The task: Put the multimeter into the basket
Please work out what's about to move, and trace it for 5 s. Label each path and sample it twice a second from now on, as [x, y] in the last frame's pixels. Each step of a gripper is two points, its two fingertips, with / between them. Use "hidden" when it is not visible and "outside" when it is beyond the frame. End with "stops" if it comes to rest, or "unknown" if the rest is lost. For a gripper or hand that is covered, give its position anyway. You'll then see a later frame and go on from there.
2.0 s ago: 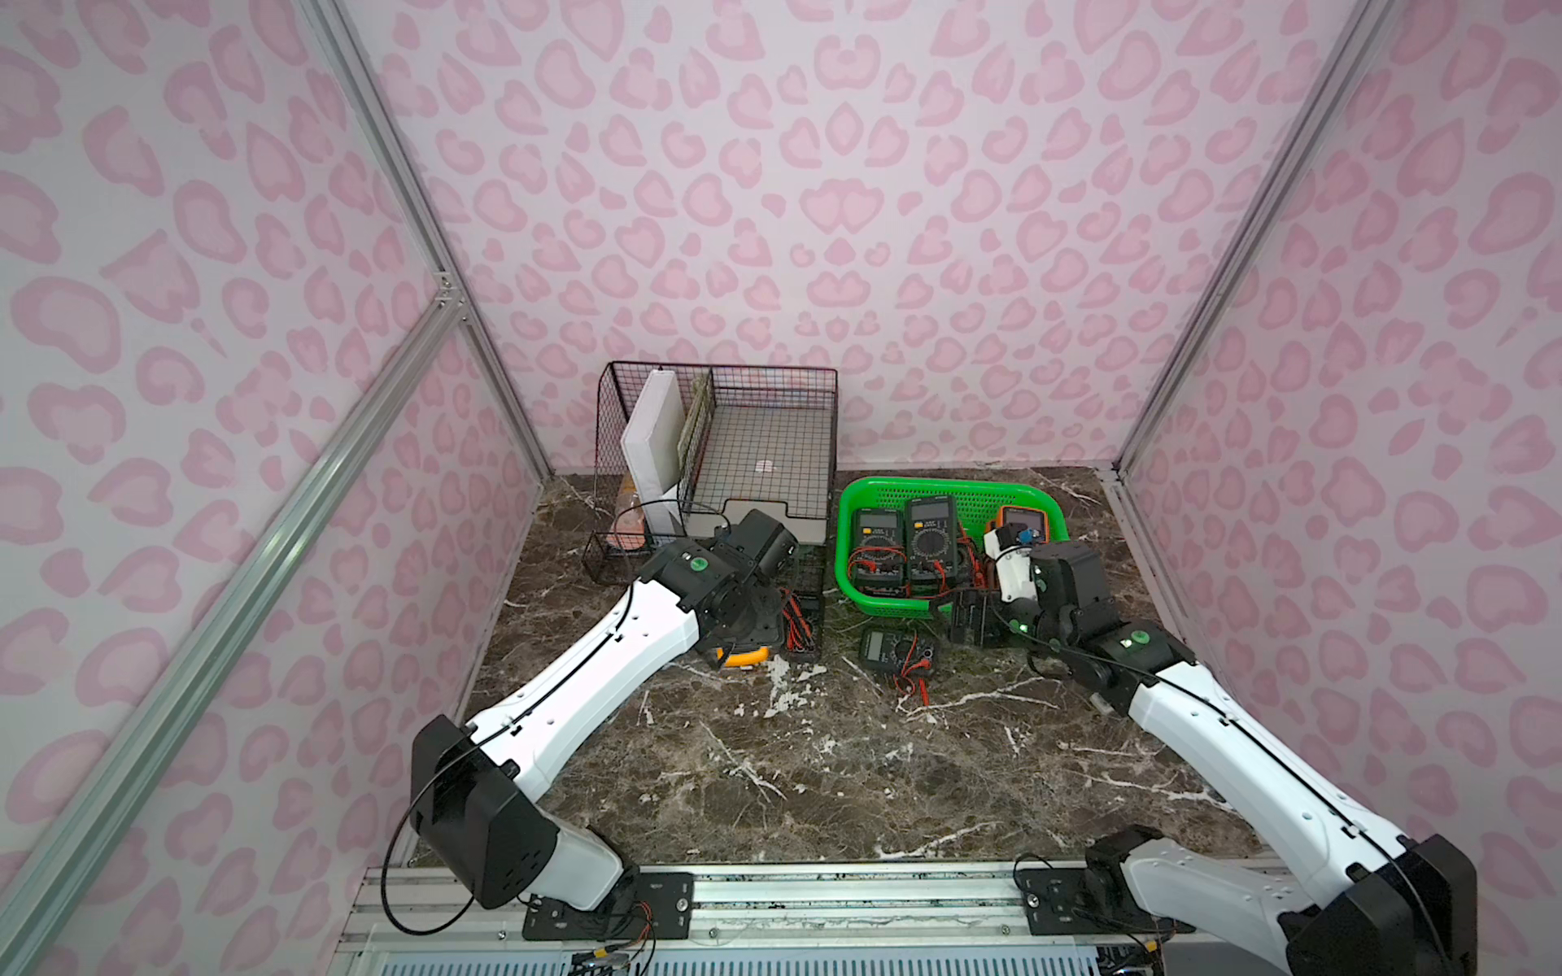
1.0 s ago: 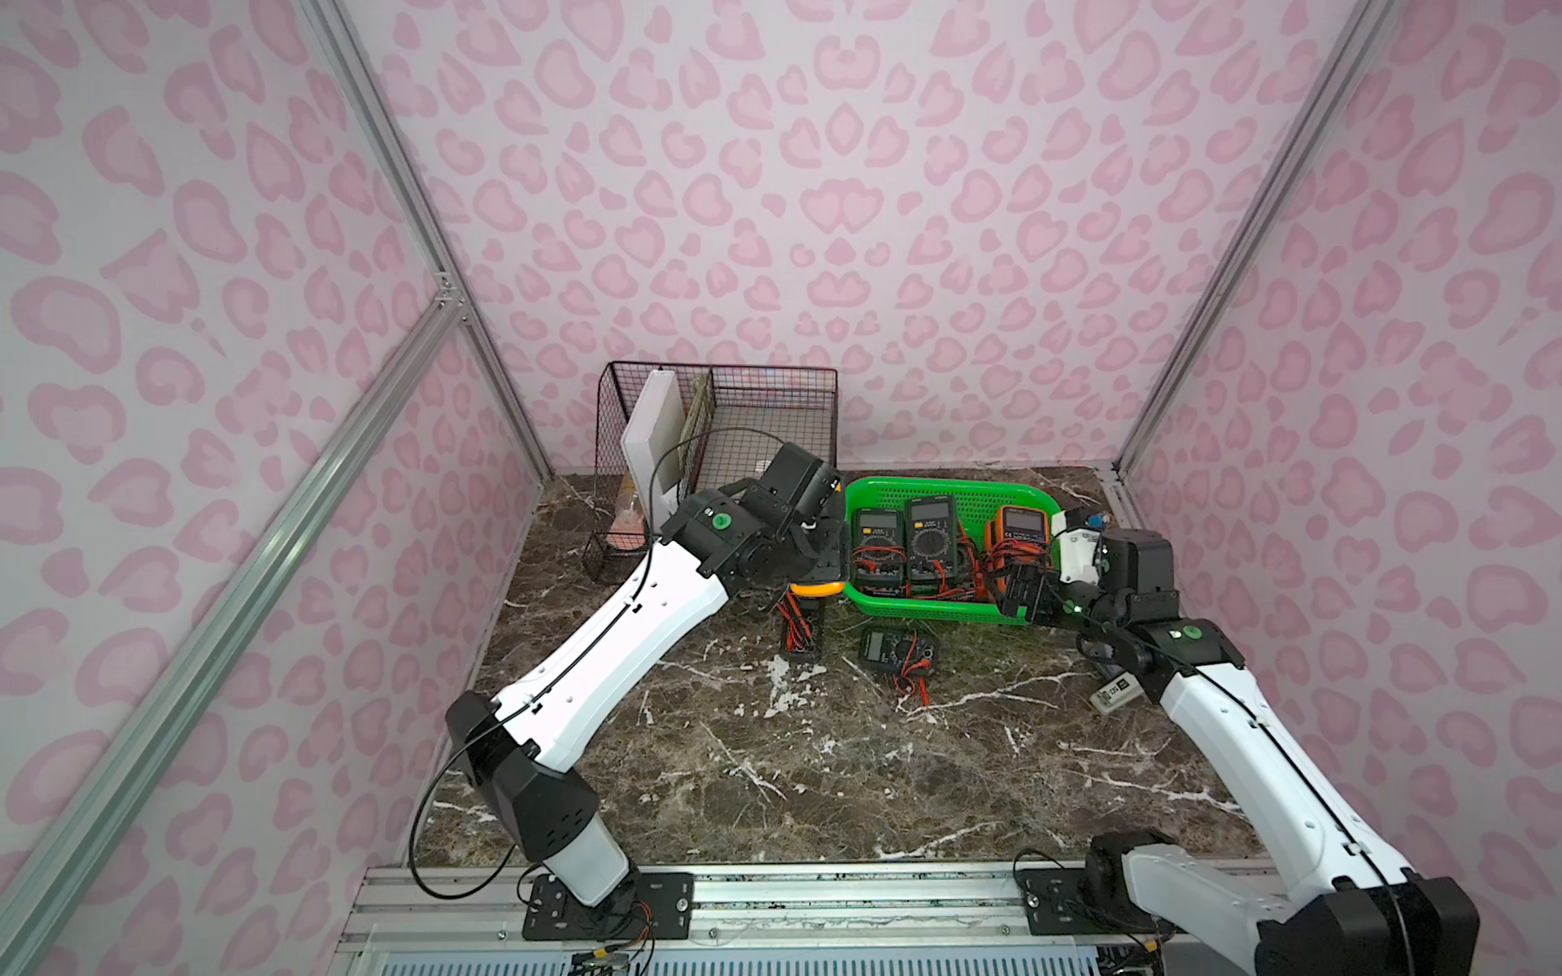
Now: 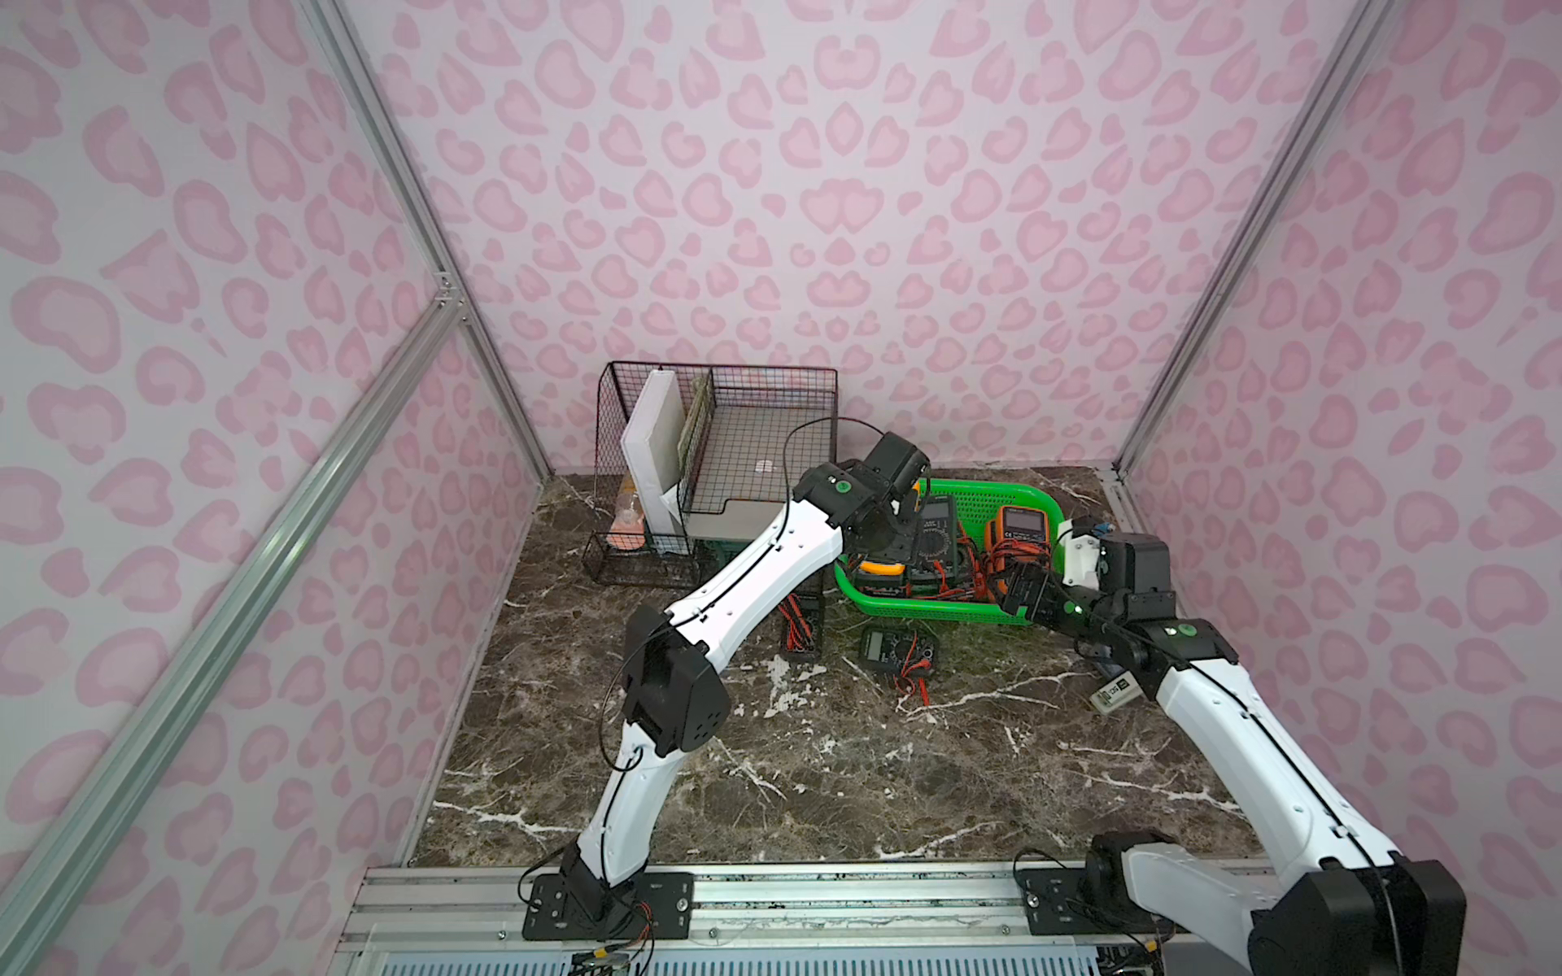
left gripper: [862, 549]/[910, 547] [864, 554]/[910, 554] [864, 554]/[910, 554] [864, 551]/[913, 551] [867, 540]/[920, 542] [870, 528]/[921, 533] [849, 570]/[897, 577] [827, 610]/[873, 617] [807, 636]/[853, 640] [789, 654]/[836, 656] [783, 644]/[833, 644]
right gripper: [1003, 608]/[1015, 571] [1001, 610]/[1013, 576] [999, 613]/[1011, 579] [998, 615]/[1010, 581] [998, 616]/[1010, 582] [998, 619]/[1010, 585] [994, 628]/[1006, 594] [983, 637]/[996, 603] [964, 642]/[977, 610] [950, 646]/[961, 614] [951, 645]/[960, 611]

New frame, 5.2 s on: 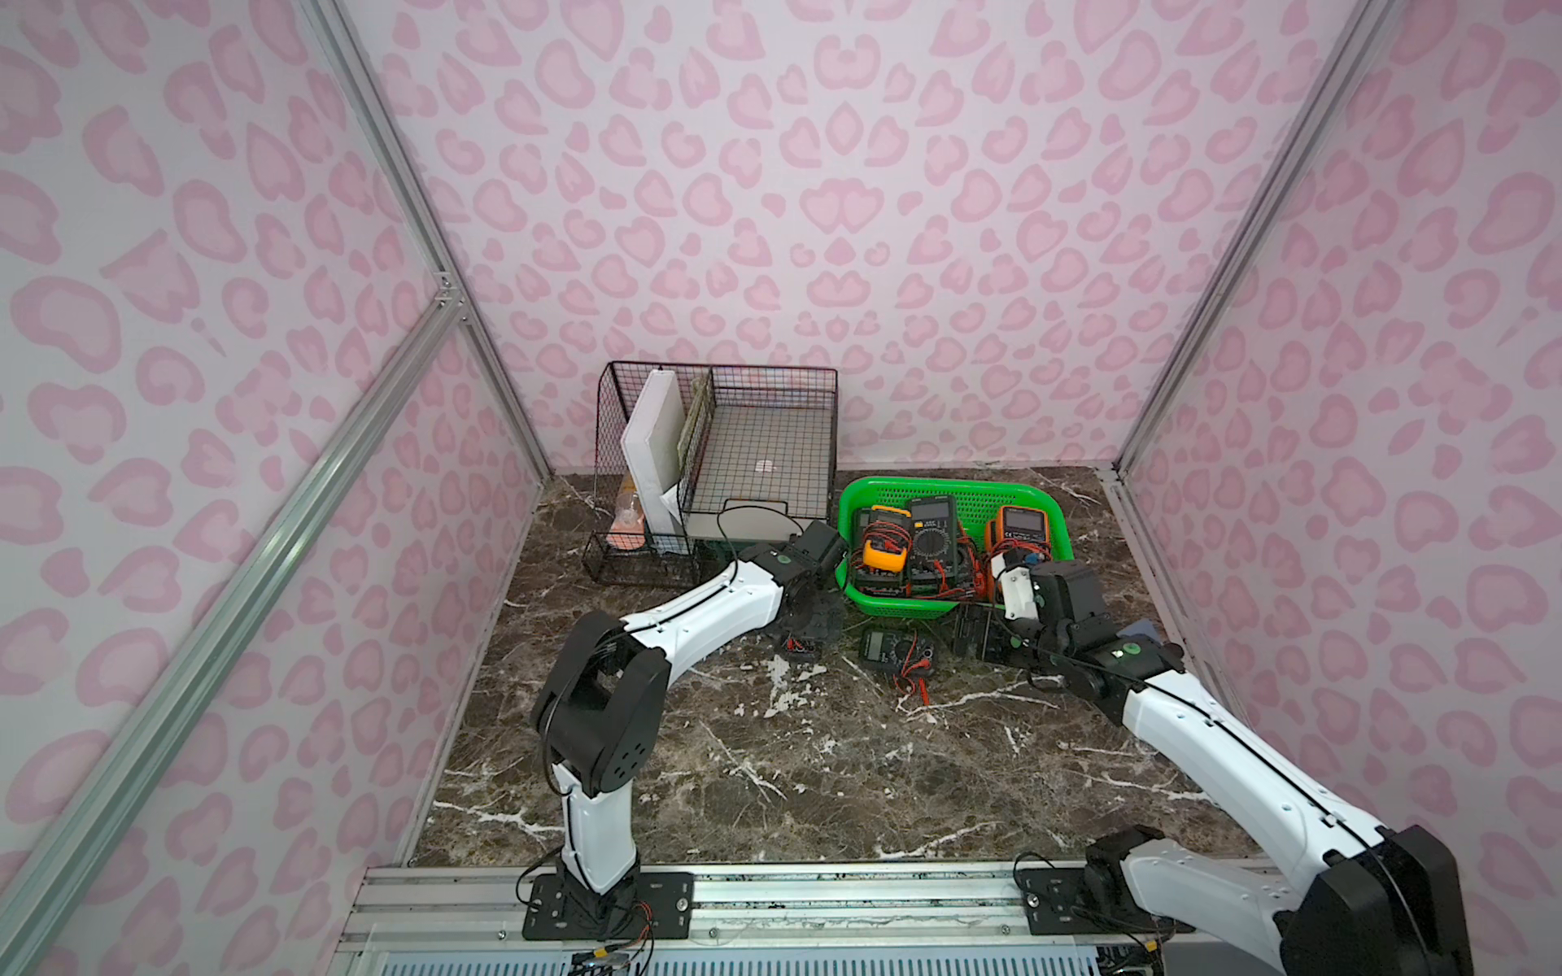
black multimeter with red leads: [801, 625] [801, 625] [801, 625] [801, 625] [801, 628] [801, 643] [807, 640] [835, 603] [883, 562] [932, 532] [951, 526]
left gripper: [781, 639]/[832, 639] [776, 642]/[830, 642] [776, 642]/[827, 642] [776, 644]/[827, 644] [776, 648]/[825, 649] [776, 665]/[825, 667] [783, 661]/[833, 664] [811, 622]/[859, 625] [859, 580]/[905, 585] [910, 547]/[956, 549] [930, 538]/[974, 543]
right gripper: [952, 644]/[959, 610] [947, 642]/[954, 608] [948, 637]/[956, 603] [953, 637]/[960, 603] [954, 636]/[962, 602] [954, 634]/[962, 600] [957, 628]/[965, 592] [971, 618]/[980, 582] [994, 603]/[1008, 567] [1017, 594]/[1031, 561] [1022, 591]/[1037, 560]

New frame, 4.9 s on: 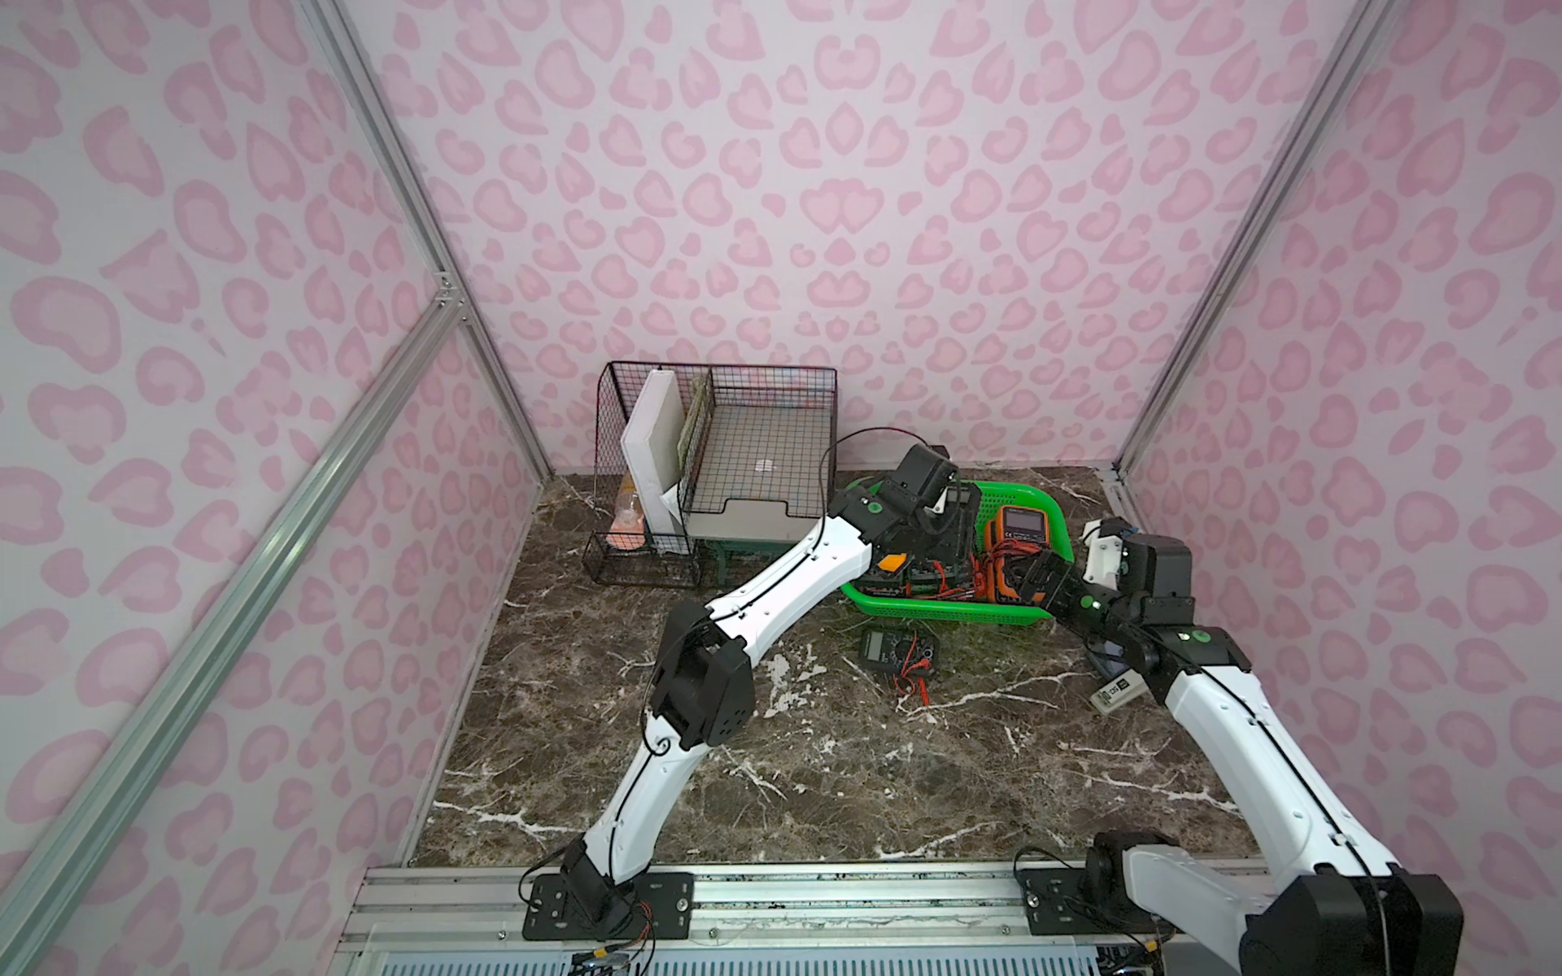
small dark multimeter with coiled leads: [898, 651] [898, 651] [898, 651] [898, 651] [898, 651] [898, 651] [905, 652] [938, 667] [970, 681] stops
left gripper: [930, 537]/[974, 542] [929, 544]/[974, 548] [928, 551]/[974, 554] [921, 541]/[967, 540] [911, 539]/[956, 535] [860, 641]/[885, 649] [882, 670]/[908, 650] [924, 692]/[951, 666] [940, 693]/[967, 660] [902, 675]/[927, 637] [853, 671]/[872, 628]
right gripper: [1023, 590]/[1037, 559] [1020, 595]/[1035, 564] [1018, 600]/[1032, 569] [1001, 619]/[1017, 589] [984, 637]/[1002, 608] [961, 639]/[981, 610] [991, 632]/[1011, 605] [997, 634]/[1019, 607] [1007, 639]/[1029, 612] [1008, 688]/[1018, 649] [992, 707]/[997, 660]

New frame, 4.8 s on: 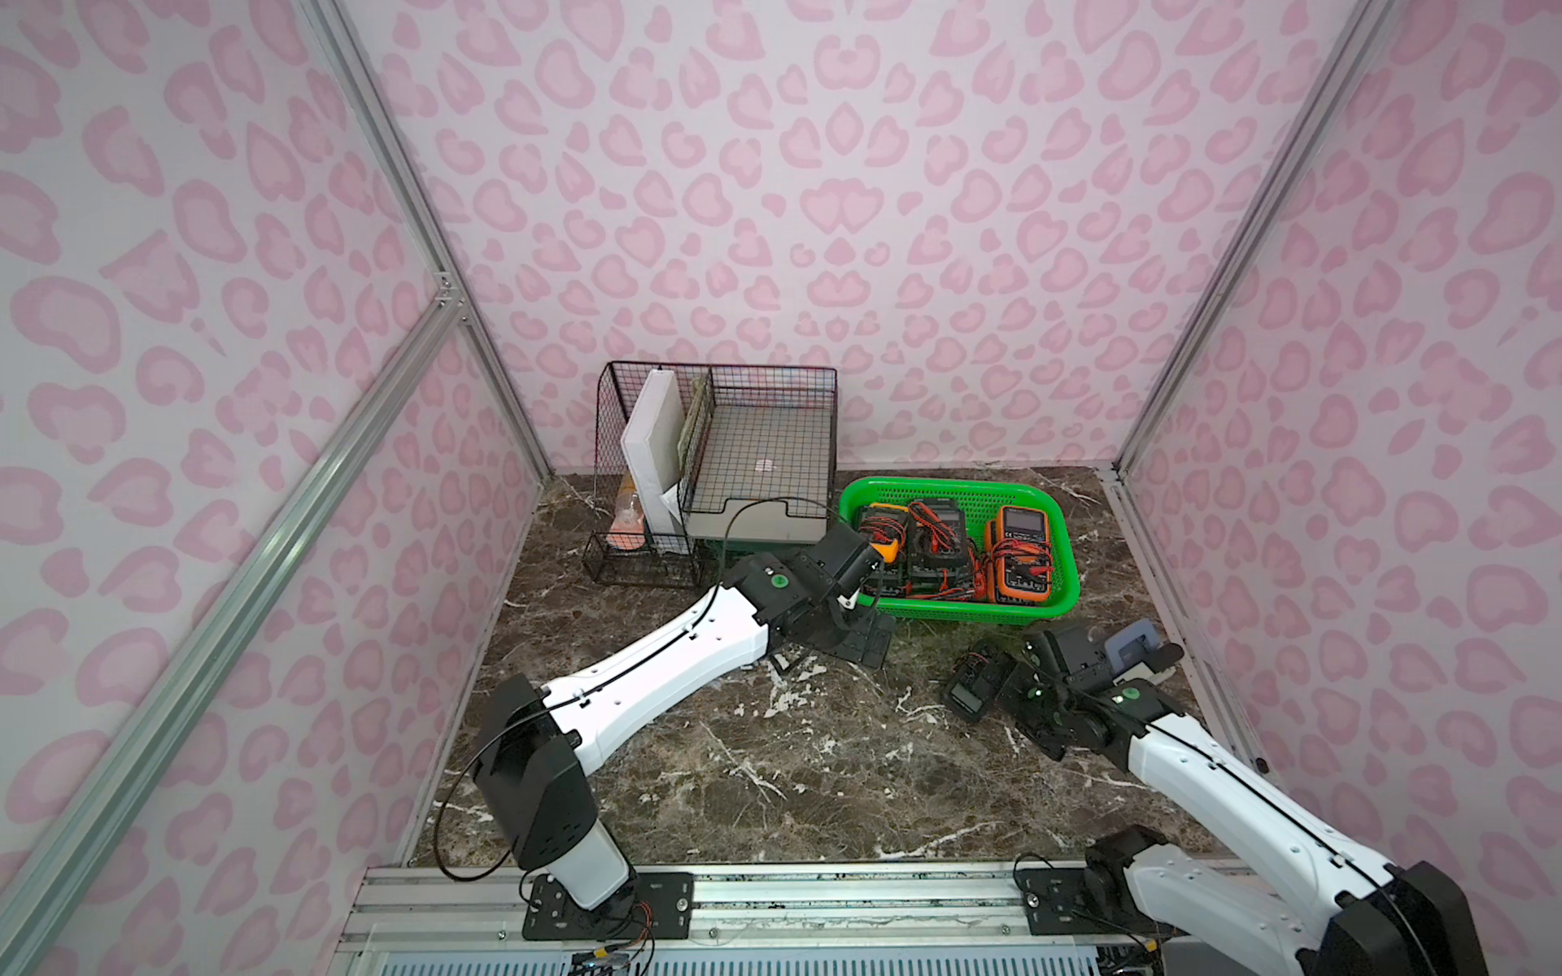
small dark multimeter with coiled leads: [976, 683] [976, 683] [972, 681] [978, 676] [992, 654] [1011, 611] [1023, 549] [1006, 533] [994, 539] stops
left gripper: [871, 669]/[891, 630] [832, 673]/[850, 627] [822, 675]/[839, 629] [828, 664]/[842, 617] [840, 644]/[851, 596] [854, 621]/[863, 573] [860, 604]/[870, 558] [850, 598]/[860, 552] [843, 600]/[853, 554] [836, 592]/[845, 543] [745, 607]/[790, 575]
right gripper: [1001, 708]/[1008, 664] [982, 705]/[985, 657] [971, 701]/[972, 652] [974, 694]/[977, 647] [982, 673]/[990, 627] [995, 632]/[1006, 586] [1009, 564]/[1018, 520] [995, 549]/[1002, 508] [984, 543]/[988, 505] [993, 521]/[999, 486] [1021, 553]/[1035, 521]

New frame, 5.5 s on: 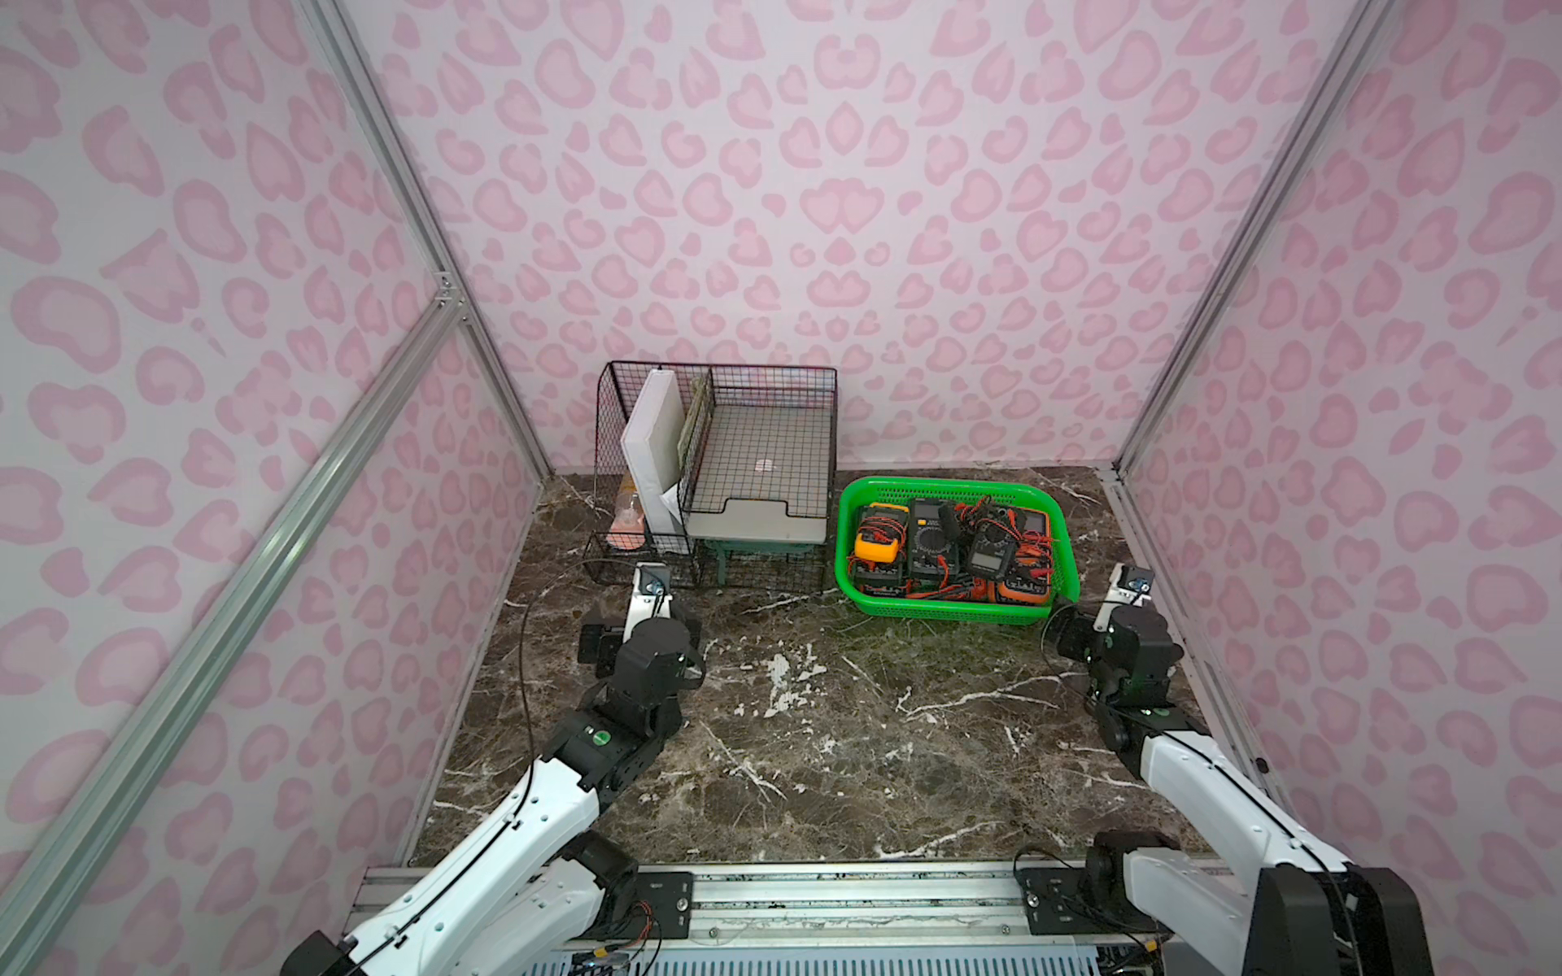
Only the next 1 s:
left gripper: [586, 647]/[696, 651] [580, 648]/[676, 645] [580, 626]/[669, 624]

